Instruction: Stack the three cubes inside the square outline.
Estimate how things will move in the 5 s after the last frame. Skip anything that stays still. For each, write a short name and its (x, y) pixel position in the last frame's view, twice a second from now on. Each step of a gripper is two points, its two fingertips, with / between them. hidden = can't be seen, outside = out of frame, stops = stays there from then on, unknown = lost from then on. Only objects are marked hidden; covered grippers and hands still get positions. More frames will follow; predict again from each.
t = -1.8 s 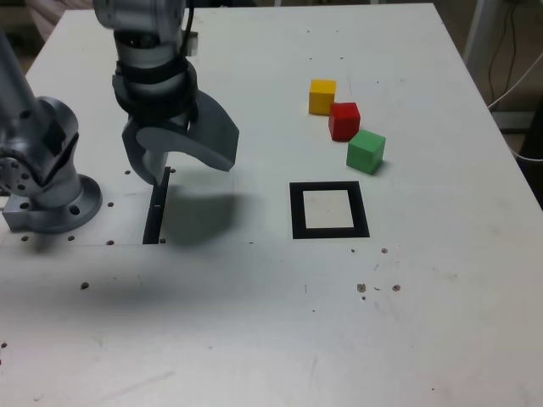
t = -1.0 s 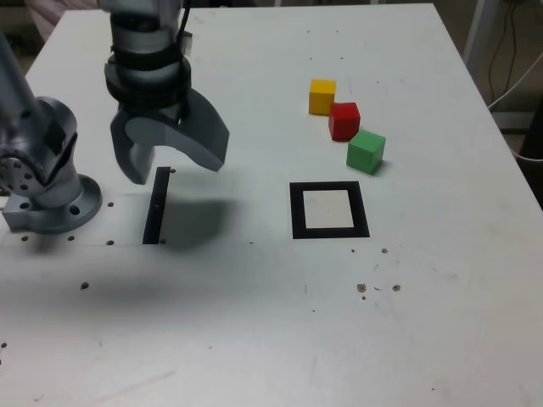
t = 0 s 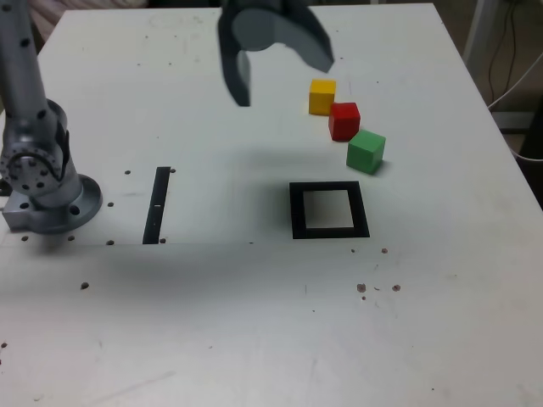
red cube: (344, 121) (344, 121) (344, 121) (344, 121) (344, 121) (343, 121) (345, 122) (348, 124) (351, 114) (333, 82) (324, 122)
gripper: (329, 97)/(250, 98) (365, 103)/(296, 97) (379, 118)/(316, 114) (370, 139)/(316, 134) (368, 140)/(319, 135) (366, 128)/(324, 124) (369, 128)/(329, 126) (354, 130)/(333, 129) (360, 131)/(341, 130) (350, 81)/(330, 82) (337, 135)/(315, 135)

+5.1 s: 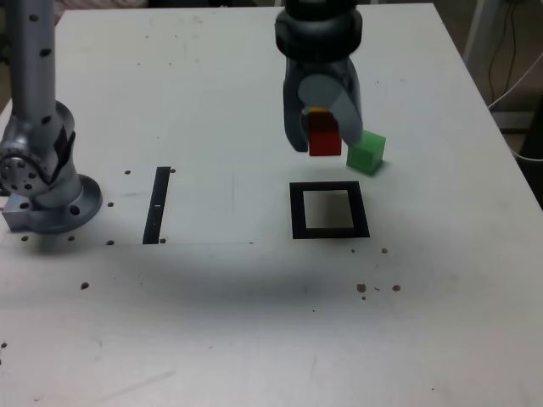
red cube: (323, 134) (323, 163) (326, 187) (325, 190) (330, 195) stops
gripper: (338, 144)/(315, 144) (333, 172)/(314, 170) (333, 195)/(316, 193) (345, 200)/(315, 197) (383, 206)/(318, 199) (384, 208)/(311, 198) (383, 146)/(310, 142) (362, 88)/(295, 82) (353, 99)/(293, 90) (346, 114)/(299, 106) (331, 111)/(302, 106)

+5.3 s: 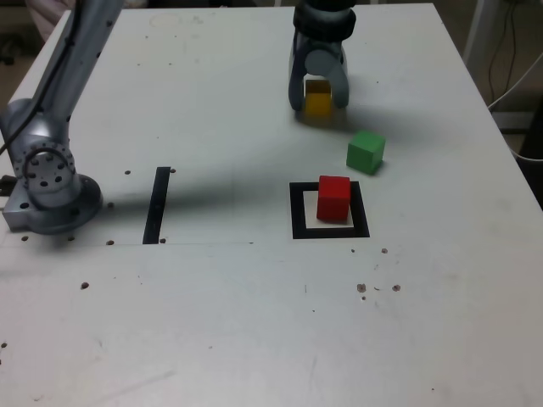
yellow cube: (318, 98) (326, 95) (320, 114) (314, 132) (308, 151) (330, 168) (333, 170) (333, 171) (332, 172) stops
gripper: (326, 108)/(307, 105) (321, 100)/(318, 99) (318, 97)/(315, 97) (315, 130)/(312, 129) (300, 159)/(297, 159) (322, 177)/(319, 176) (325, 177)/(321, 176) (332, 178)/(324, 177) (348, 183)/(321, 181) (376, 191)/(315, 183) (390, 189)/(314, 180)

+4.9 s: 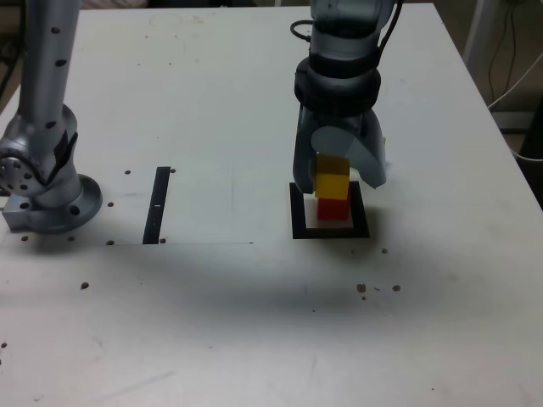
green cube: (366, 152) (366, 152) (366, 152) (366, 152) (366, 152) (365, 152) (363, 150) (360, 136) (347, 112) (331, 96) (327, 114)
gripper: (390, 190)/(314, 180) (392, 172)/(314, 164) (392, 136)/(317, 124) (397, 134)/(329, 115) (391, 151)/(333, 131) (391, 168)/(343, 152) (364, 159)/(348, 153) (355, 152)/(353, 152) (346, 112)/(343, 112) (322, 99)/(318, 98) (314, 128)/(311, 128)

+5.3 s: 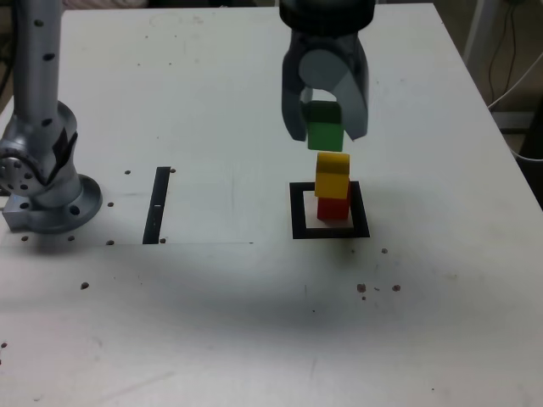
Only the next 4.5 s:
green cube: (325, 126) (328, 132) (331, 139) (333, 145) (336, 150) stops
gripper: (320, 132)/(316, 132) (323, 136)/(318, 135) (327, 146)/(322, 146) (337, 153)/(321, 151) (396, 161)/(320, 153) (396, 157)/(316, 148) (370, 115)/(285, 113) (293, 124)/(211, 119) (242, 180)/(167, 168) (204, 193)/(130, 175)

